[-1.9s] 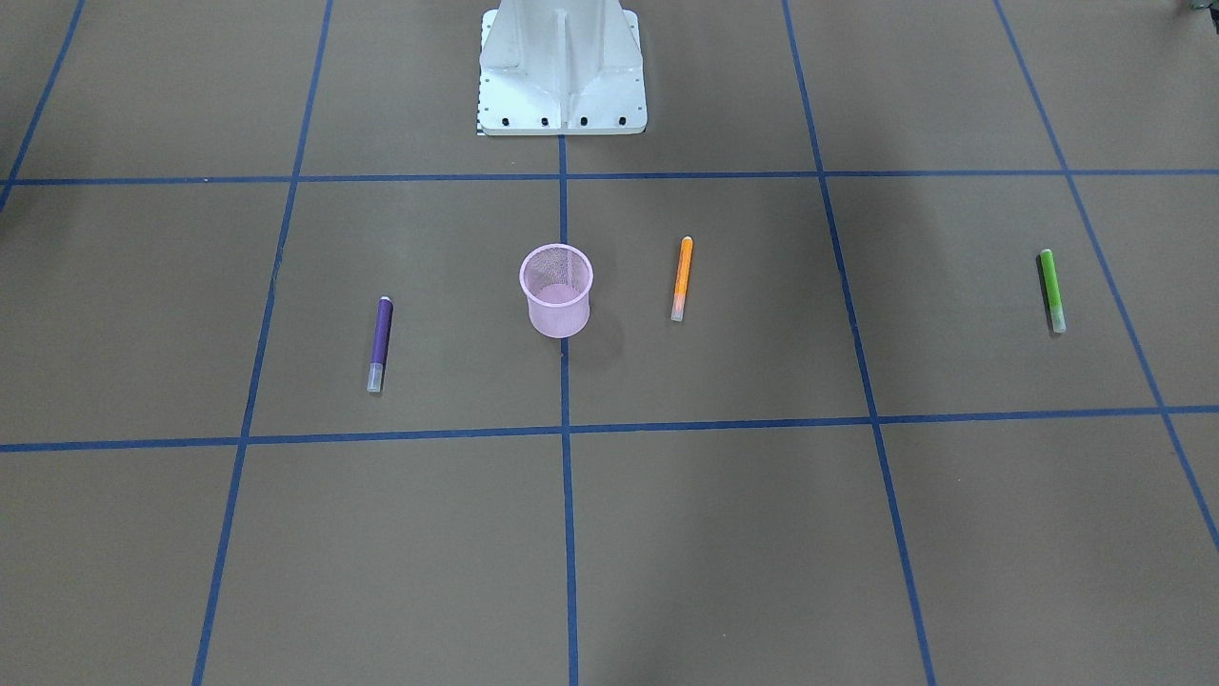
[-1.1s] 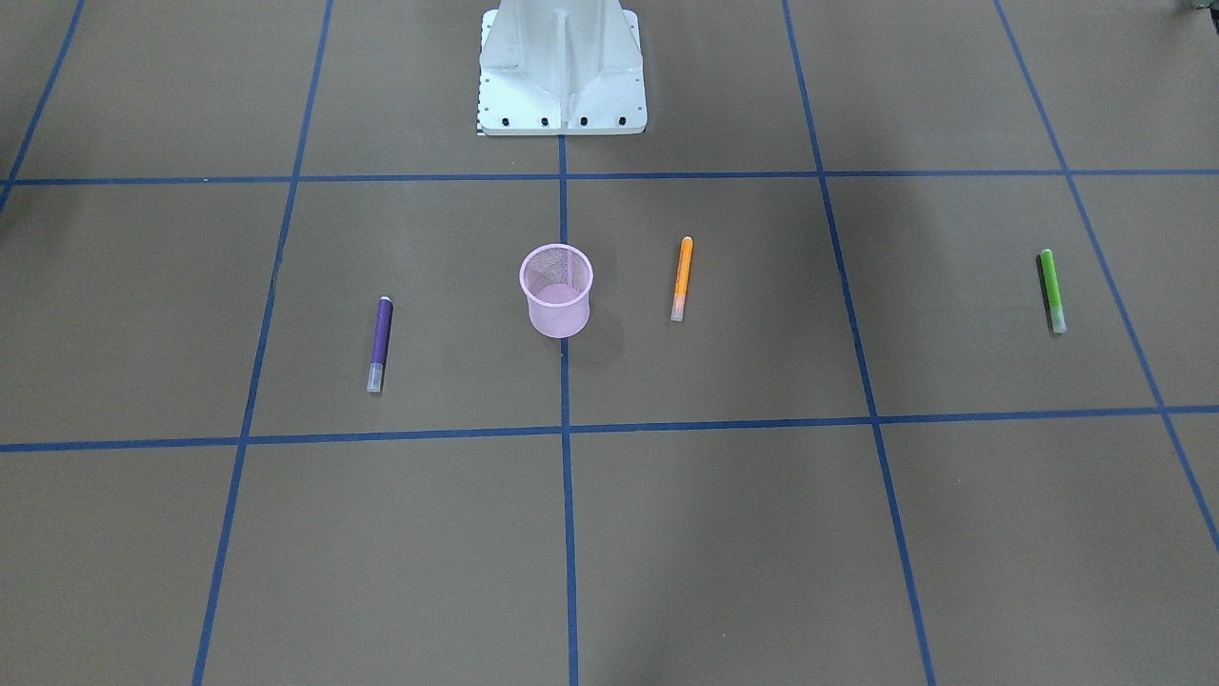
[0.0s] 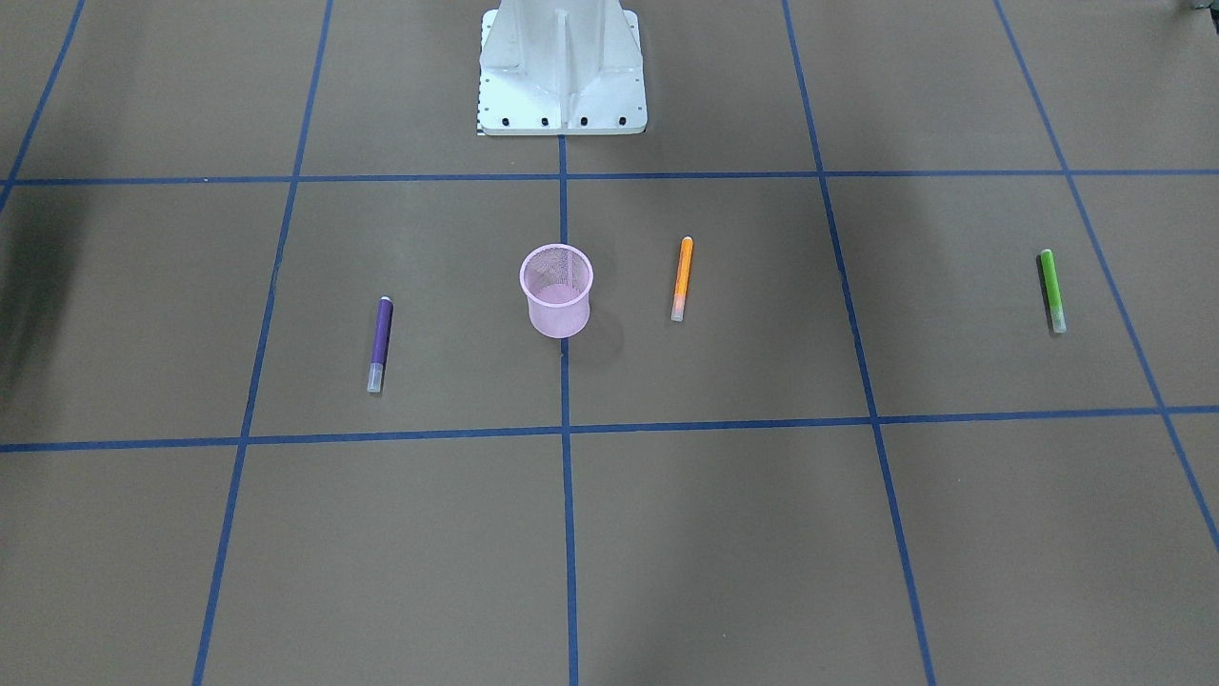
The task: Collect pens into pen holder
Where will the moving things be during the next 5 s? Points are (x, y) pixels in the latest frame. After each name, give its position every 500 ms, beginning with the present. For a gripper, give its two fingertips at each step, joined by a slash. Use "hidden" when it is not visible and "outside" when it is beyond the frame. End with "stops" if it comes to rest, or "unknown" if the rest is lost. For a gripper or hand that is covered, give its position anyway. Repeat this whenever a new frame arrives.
yellow pen: hidden hidden hidden (461, 282) (496, 269) (532, 256) (547, 260) (549, 274) (552, 287) stops
robot's left gripper: outside outside/(1180, 248) outside/(1157, 256) outside/(1157, 264) outside/(1157, 266) outside/(1157, 267) outside/(1157, 267) outside/(1152, 272) (1207, 295)/(1126, 278) (1150, 287)/(1080, 275) (1105, 304)/(1045, 294)
robot's right gripper: outside (46, 382)/(29, 389) (316, 336)/(301, 344) (503, 281)/(489, 288) (549, 256)/(535, 262) (549, 257)/(535, 261) (572, 251)/(532, 264) (607, 234)/(534, 265) (531, 329)/(451, 354) (363, 366)/(273, 383) (313, 354)/(220, 375)

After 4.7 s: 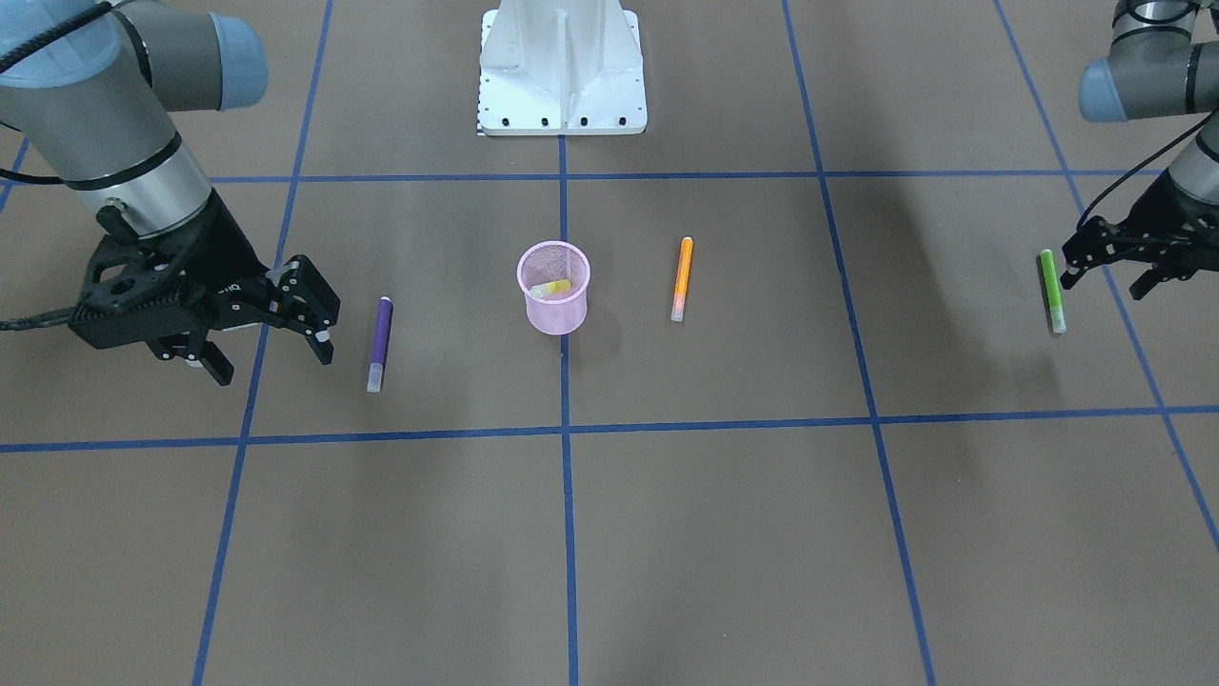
green pen: (1051, 292) (1051, 292) (1051, 292) (1047, 293) (1041, 294) (1021, 300) (928, 320) (800, 296) (672, 272) (563, 254) (560, 269)
robot's left gripper: (1130, 297)/(1065, 287) (1092, 304)/(1037, 294) (1072, 306)/(1041, 300) (1068, 314)/(1040, 309) (1057, 315)/(1046, 313) (1018, 324)/(1007, 319) (908, 346)/(897, 336) (697, 296)/(688, 283) (558, 263)/(549, 251) (543, 267)/(535, 257) (545, 279)/(523, 249)
robot's right gripper: (328, 360)/(236, 379) (311, 352)/(219, 374) (311, 353)/(218, 374) (309, 354)/(216, 375) (308, 354)/(215, 375) (306, 354)/(213, 375) (300, 356)/(208, 376) (284, 359)/(191, 380) (270, 360)/(177, 382) stops

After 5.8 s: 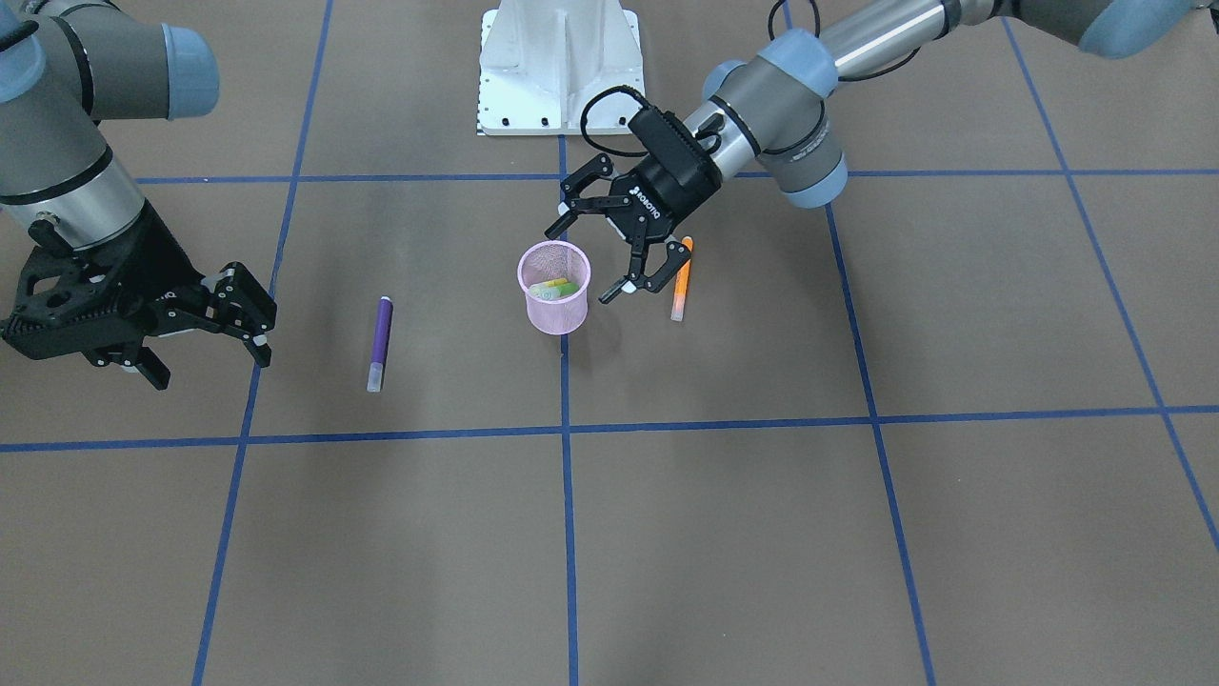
purple pen: (379, 345) (379, 345) (379, 345) (379, 345) (379, 345) (379, 345) (379, 345) (394, 335) (443, 301) (493, 267) (525, 274)
robot's left gripper: (601, 298)/(552, 239) (737, 261)/(668, 211) (879, 248)/(798, 210) (887, 241)/(805, 202) (883, 240)/(801, 201) (881, 240)/(799, 201) (882, 240)/(799, 201) (874, 242)/(793, 203) (860, 248)/(782, 210) stops
robot's right gripper: (265, 362)/(171, 383) (279, 359)/(189, 374) (372, 339)/(295, 340) (404, 342)/(337, 340) (395, 365)/(343, 364) (391, 373)/(360, 373) (382, 373)/(369, 373) (390, 371)/(377, 372) (449, 326)/(434, 327) (505, 286)/(490, 288) (536, 288)/(522, 289)

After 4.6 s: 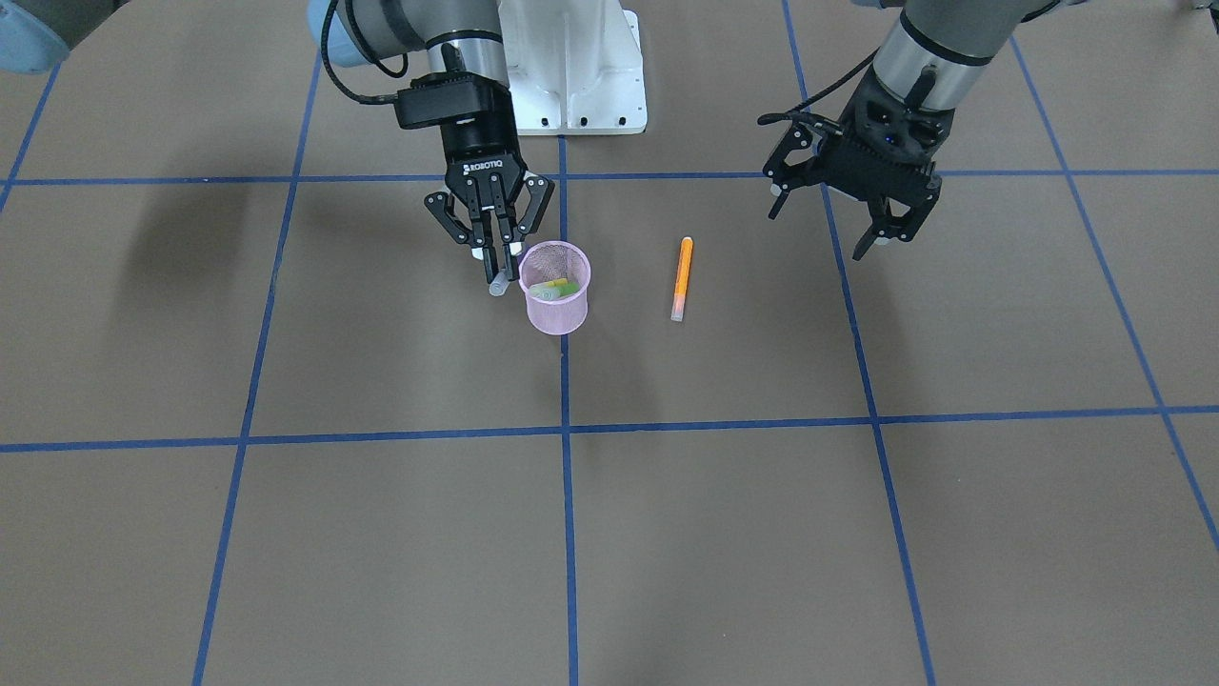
purple pen: (499, 263) (528, 275) (554, 286) stops
robot's left gripper: (854, 254)/(777, 216) (853, 255)/(777, 217) (851, 254)/(776, 217) (836, 254)/(762, 219) (778, 256)/(707, 239) (744, 280)/(679, 269) (719, 292)/(659, 279) (698, 291)/(660, 282) (697, 294)/(664, 286) (693, 296)/(668, 290) (686, 295)/(671, 292)
robot's right gripper: (510, 285)/(495, 287) (537, 288)/(523, 289) (555, 278)/(520, 282) (570, 272)/(494, 282) (462, 338)/(380, 338) (296, 360)/(202, 370) (183, 360)/(81, 380) (156, 359)/(54, 381) stops

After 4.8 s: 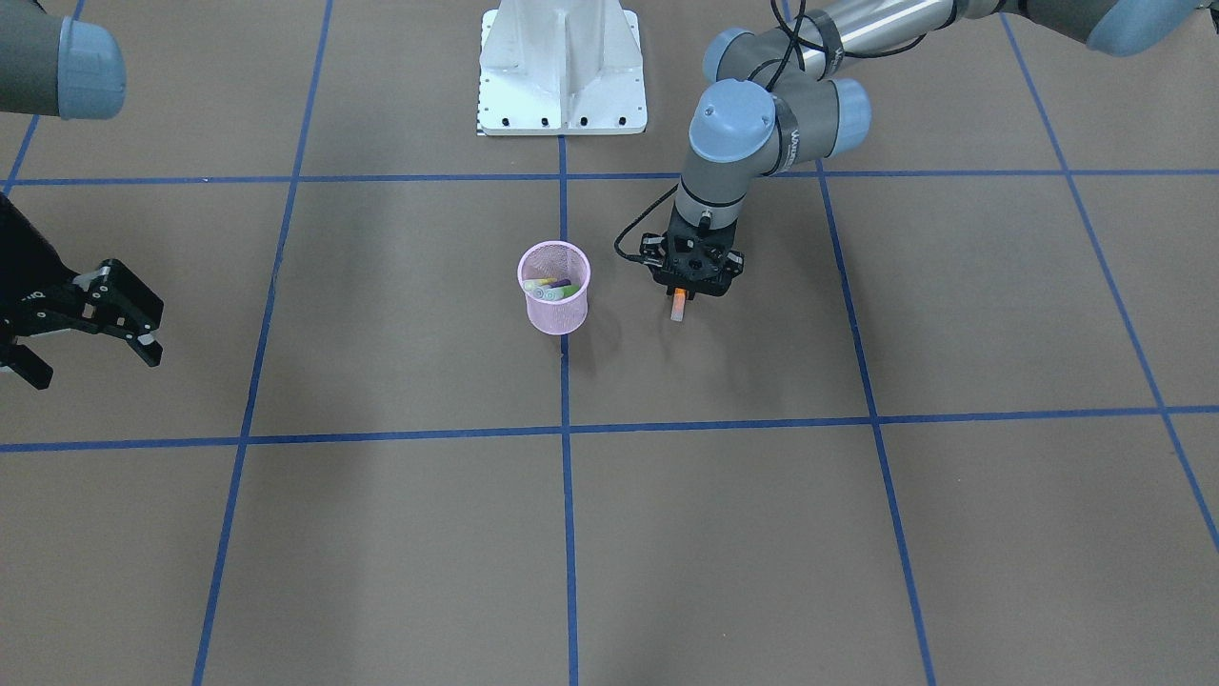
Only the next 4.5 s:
orange pen: (682, 278) (673, 276) (620, 254) (586, 249) (568, 257) (554, 282) stops
robot's left gripper: (690, 296)/(670, 292) (674, 292)/(663, 289) (612, 277)/(602, 269) (563, 263)/(554, 253) (553, 265)/(545, 254) (538, 263)/(526, 246) (563, 276)/(521, 220) (703, 311)/(653, 259) (909, 330)/(845, 282) (1110, 324)/(1034, 280)
robot's right gripper: (155, 360)/(53, 381) (156, 359)/(54, 381) (155, 360)/(53, 381) (152, 361)/(49, 382) (151, 361)/(48, 382) (151, 361)/(48, 382) (141, 363)/(37, 384) (32, 374)/outside outside outside

